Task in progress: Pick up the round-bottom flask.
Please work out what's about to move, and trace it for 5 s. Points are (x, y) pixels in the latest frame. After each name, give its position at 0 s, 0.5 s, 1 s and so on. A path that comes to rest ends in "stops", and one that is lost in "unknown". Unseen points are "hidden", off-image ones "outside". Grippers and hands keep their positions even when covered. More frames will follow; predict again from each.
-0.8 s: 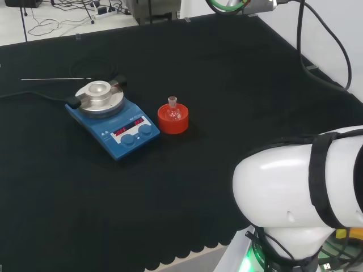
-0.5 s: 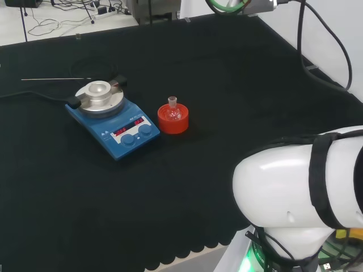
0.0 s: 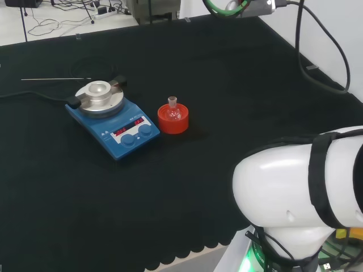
robot's hand: outside outside (195, 6) (192, 42) (189, 72) (183, 80) (180, 95) (176, 95) (173, 97) (172, 104) (173, 104)

